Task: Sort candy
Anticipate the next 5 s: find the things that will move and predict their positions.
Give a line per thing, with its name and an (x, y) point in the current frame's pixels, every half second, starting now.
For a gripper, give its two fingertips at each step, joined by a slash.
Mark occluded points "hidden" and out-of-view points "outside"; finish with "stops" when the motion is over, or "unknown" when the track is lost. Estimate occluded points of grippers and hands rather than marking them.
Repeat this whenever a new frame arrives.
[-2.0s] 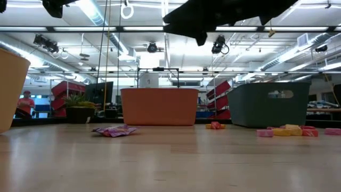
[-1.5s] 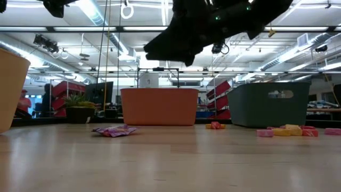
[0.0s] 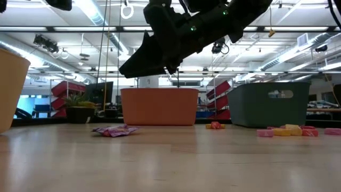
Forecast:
purple candy packet: (115, 131) (117, 131) (118, 130) (122, 129) (130, 119) (161, 81) (190, 61) (215, 69) (240, 76) hidden hidden
robot's right gripper: (120, 74)/(125, 77) (115, 112)/(120, 112) (120, 131)/(125, 129) (127, 136)/(130, 135) (129, 120)/(129, 120) (153, 73)/(153, 73) (198, 51)/(198, 51) (226, 47)/(226, 47) (247, 76)/(247, 76) (251, 82)/(251, 82) (253, 97)/(253, 97)

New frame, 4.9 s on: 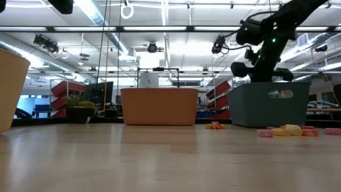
robot's left gripper: outside outside outside (108, 8)/(104, 9) (107, 13)/(103, 14) (106, 15)/(102, 16) (107, 14)/(103, 15) (106, 14)/(103, 15) (107, 16)/(103, 16) (107, 17)/(103, 16) (126, 6)/(125, 4)
robot's right gripper: (252, 93)/(252, 93) (245, 106)/(245, 106) (243, 104)/(243, 104) (246, 106)/(246, 106) (246, 109)/(246, 109) (247, 109)/(247, 109) (244, 108)/(248, 109) (238, 104)/(245, 106) (240, 101)/(248, 102) (233, 74)/(239, 75) (209, 55)/(211, 57)

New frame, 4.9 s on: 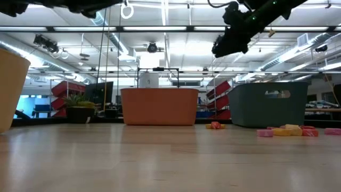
red wrapped candy: (216, 125) (216, 125) (216, 125) (216, 125) (215, 125) (214, 125) (209, 107) (190, 69) (168, 27) (158, 7) hidden
robot's left gripper: outside (134, 31)/(134, 31) (132, 34)/(133, 34) (132, 35)/(133, 34) (132, 35)/(133, 34) (132, 35)/(133, 34) (133, 27)/(134, 26) (130, 3)/(131, 1) outside outside outside
robot's right gripper: (212, 53)/(214, 56) (210, 77)/(209, 78) (219, 111)/(217, 109) (217, 129)/(215, 125) (216, 130)/(214, 128) (215, 130)/(214, 128) (210, 113)/(210, 112) (173, 66)/(173, 66) (158, 20)/(158, 22) outside outside

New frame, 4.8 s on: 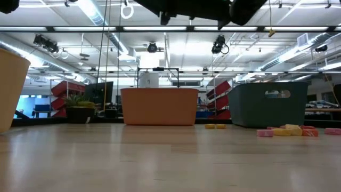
robot's right gripper: outside outside outside (35, 1)/(38, 4) (32, 14)/(34, 16) (28, 14)/(30, 15) (28, 3)/(31, 5) outside outside outside outside

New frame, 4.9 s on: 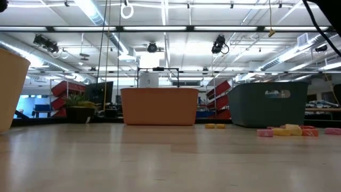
robot's right gripper: outside outside outside outside outside outside outside outside (132, 18)/(132, 22) (156, 30)/(154, 33) (179, 40)/(177, 43)

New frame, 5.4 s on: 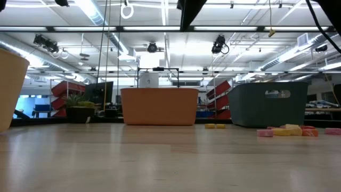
pink wrapped candy: (265, 133) (265, 133) (265, 133) (265, 133) (265, 133) (265, 133) (266, 134) (266, 134) (257, 127) (214, 85) (170, 39)
robot's right gripper: (185, 27)/(183, 29) (201, 27)/(199, 30) (219, 68)/(219, 70) (253, 100)/(249, 102) (256, 97)/(250, 98) (265, 133)/(256, 129) (268, 141)/(260, 136) (269, 141)/(264, 139) (268, 141)/(264, 139) (211, 91)/(210, 92) (155, 13)/(156, 17)

